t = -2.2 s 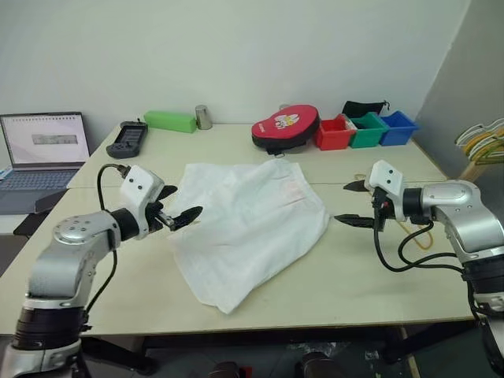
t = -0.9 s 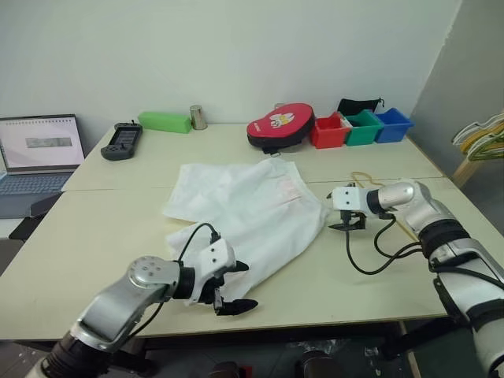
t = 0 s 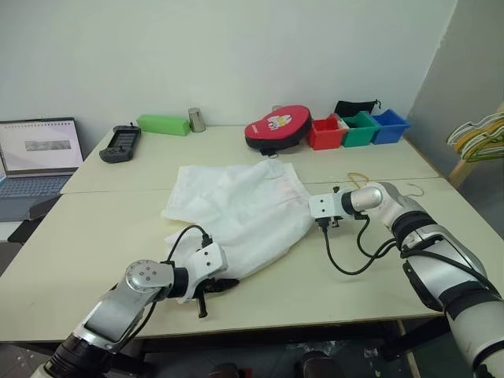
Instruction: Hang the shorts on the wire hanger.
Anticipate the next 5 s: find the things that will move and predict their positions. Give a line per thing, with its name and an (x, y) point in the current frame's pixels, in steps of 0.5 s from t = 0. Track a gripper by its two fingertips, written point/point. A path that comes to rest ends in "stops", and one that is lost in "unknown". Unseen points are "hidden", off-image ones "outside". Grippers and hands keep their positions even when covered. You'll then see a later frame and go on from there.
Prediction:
white shorts: (235, 221) (242, 229) (251, 239) (259, 246) (256, 249) (249, 254) (246, 257) stops
yellow wire hanger: (392, 202) (394, 202) (397, 202) (401, 202) (397, 199) (389, 196) (384, 194) (384, 194) (385, 195) (375, 189) (331, 160)
left gripper: (238, 280)/(239, 283) (222, 287)/(222, 290) (203, 298)/(203, 302) (189, 304)/(190, 309) (226, 263)/(232, 278) (271, 217)/(282, 244) (296, 190)/(311, 223) (291, 190)/(308, 221) (288, 188)/(306, 219) (265, 174)/(284, 202) (229, 144)/(247, 170)
right gripper: (313, 213)/(314, 219) (317, 239)/(317, 242) (321, 268)/(320, 273) (327, 292)/(326, 300) (358, 254)/(351, 270) (391, 207)/(377, 229) (412, 184)/(394, 208) (415, 199)/(397, 216) (404, 215)/(400, 219) (400, 204)/(399, 207) (370, 165)/(370, 169)

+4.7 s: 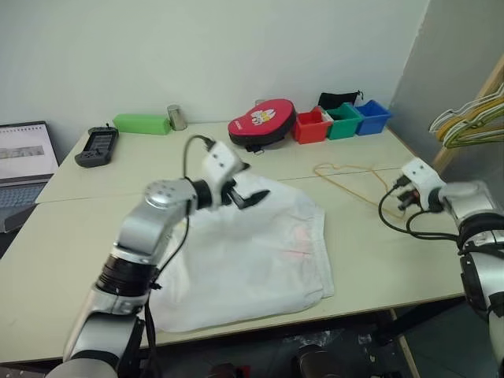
yellow wire hanger: (367, 184) (307, 144) (265, 135) (254, 135) (254, 139) (248, 139) (265, 159) (285, 175) (284, 174) (285, 175) (303, 182)
left gripper: (250, 165)/(270, 191) (215, 130)/(232, 155) (214, 132)/(227, 160) (220, 163)/(227, 185) (224, 171)/(226, 177) (219, 170)/(220, 176) (228, 172)/(229, 177) (243, 172)/(243, 177) (243, 170)/(243, 175) (246, 168)/(245, 183) (244, 167)/(246, 203)
right gripper: (397, 195)/(396, 198) (352, 145)/(353, 149) (317, 125)/(317, 128) (306, 126)/(306, 129) (306, 126)/(306, 129) (309, 143)/(308, 158) (318, 150)/(314, 180) (325, 157)/(322, 183) (323, 169)/(322, 176) (326, 176)/(326, 180) (348, 204)/(348, 207)

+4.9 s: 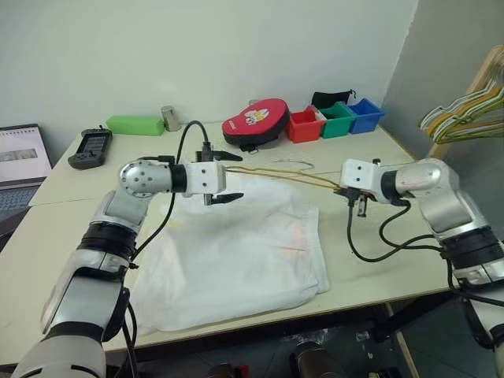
white shorts: (234, 258) (240, 255) (244, 254) (248, 253) (249, 252) (248, 251) (248, 249) (248, 236) (235, 217) (227, 219) (221, 223)
yellow wire hanger: (285, 174) (376, 214) (386, 237) (397, 260) (385, 261) (363, 248) (351, 234) (341, 195) (291, 143) (266, 153) (258, 156)
left gripper: (243, 158)/(244, 195) (247, 202)/(256, 239) (247, 206)/(258, 244) (247, 209)/(259, 248) (248, 212)/(260, 250) (248, 210)/(259, 249) (247, 209)/(259, 248) (242, 200)/(254, 238) (215, 109)/(230, 150) (217, 108)/(223, 146) (218, 124)/(223, 154)
right gripper: (335, 189)/(334, 192) (402, 265)/(402, 269) (407, 294)/(407, 297) (412, 323)/(412, 326) (394, 326)/(394, 329) (365, 311)/(365, 314) (348, 288)/(348, 291) (334, 247)/(334, 249) (310, 195)/(311, 198) (304, 185)/(304, 188) (302, 180)/(302, 183)

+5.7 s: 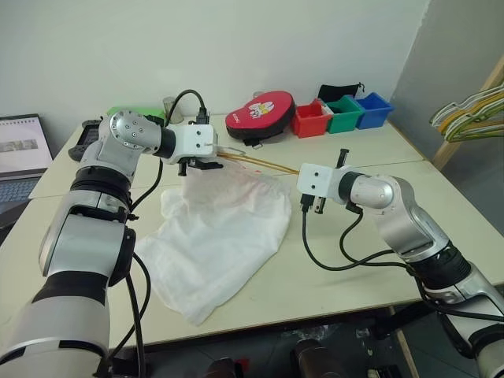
white shorts: (213, 229) (213, 230) (211, 237) (205, 245) (203, 246) (202, 247) (203, 248) (211, 251) (213, 252) stops
yellow wire hanger: (247, 160) (248, 163) (243, 176) (232, 187) (227, 180) (223, 176) (221, 177) (221, 198) (219, 200) (219, 203) (220, 208)
left gripper: (220, 147)/(224, 165) (222, 159)/(225, 166) (217, 181)/(219, 184) (204, 201)/(206, 204) (202, 199)/(203, 201) (200, 197)/(201, 199) (197, 198)/(199, 201) (192, 215)/(193, 218) (189, 215)/(191, 218) (190, 218)/(191, 221) (188, 220)/(189, 223)
right gripper: (300, 172)/(300, 176) (299, 171)/(297, 180) (317, 172)/(305, 190) (329, 180)/(312, 199) (293, 197)/(283, 209) (267, 211)/(266, 213) (276, 204)/(276, 206) (287, 205)/(287, 207) (291, 208)/(291, 211) (293, 210)/(293, 212) (293, 212)/(293, 215)

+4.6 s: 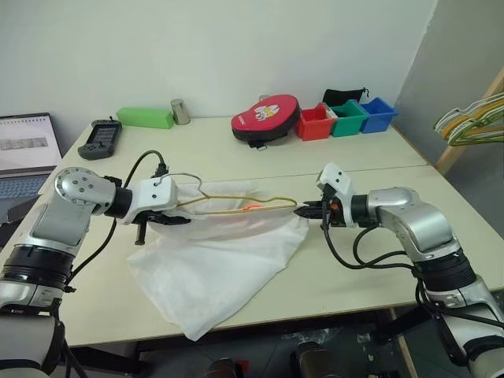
white shorts: (214, 254) (214, 254) (213, 255) (217, 258) (218, 258) (219, 258) (215, 258) (217, 254) (234, 244) (236, 243) (238, 240)
yellow wire hanger: (220, 204) (220, 208) (220, 210) (228, 212) (225, 211) (225, 213) (223, 213) (226, 201) (241, 200) stops
left gripper: (190, 219)/(191, 221) (188, 221)/(189, 223) (190, 224)/(191, 227) (196, 224)/(197, 226) (194, 221)/(195, 224) (194, 221)/(195, 223) (189, 219)/(191, 221) (196, 209)/(197, 211) (209, 203)/(210, 205) stops
right gripper: (294, 210)/(294, 213) (293, 213)/(293, 215) (289, 212)/(289, 214) (297, 215)/(297, 218) (303, 217)/(303, 220) (305, 220)/(305, 222) (296, 220)/(296, 223) (280, 204)/(280, 206) (280, 195)/(279, 201) (287, 191)/(283, 212) (292, 191)/(289, 222)

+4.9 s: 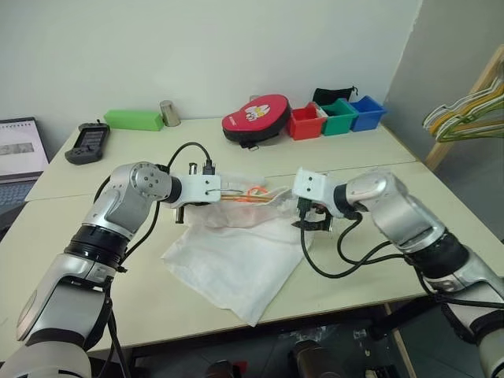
white shorts: (237, 241) (242, 237) (243, 235) (244, 235) (246, 236) (258, 233) (293, 223) (357, 211) (411, 199) (449, 195) (465, 197)
yellow wire hanger: (243, 198) (241, 198) (240, 197) (244, 195) (252, 191) (273, 182) (331, 171) (415, 166) (484, 162) hidden hidden
left gripper: (210, 202)/(211, 204) (207, 204)/(208, 206) (206, 203)/(207, 206) (208, 190)/(209, 204) (210, 168)/(213, 200) (201, 155)/(211, 191) (252, 152)/(269, 185) (320, 141)/(339, 176) (353, 122)/(376, 158) (365, 113)/(390, 149) (366, 113)/(391, 149)
right gripper: (295, 191)/(291, 224) (283, 189)/(284, 213) (280, 195)/(281, 203) (286, 200)/(286, 204) (296, 205)/(296, 208) (309, 213)/(309, 216) (345, 221)/(345, 224) (404, 222)/(404, 226) (460, 220)/(460, 223) (501, 211)/(501, 214) outside

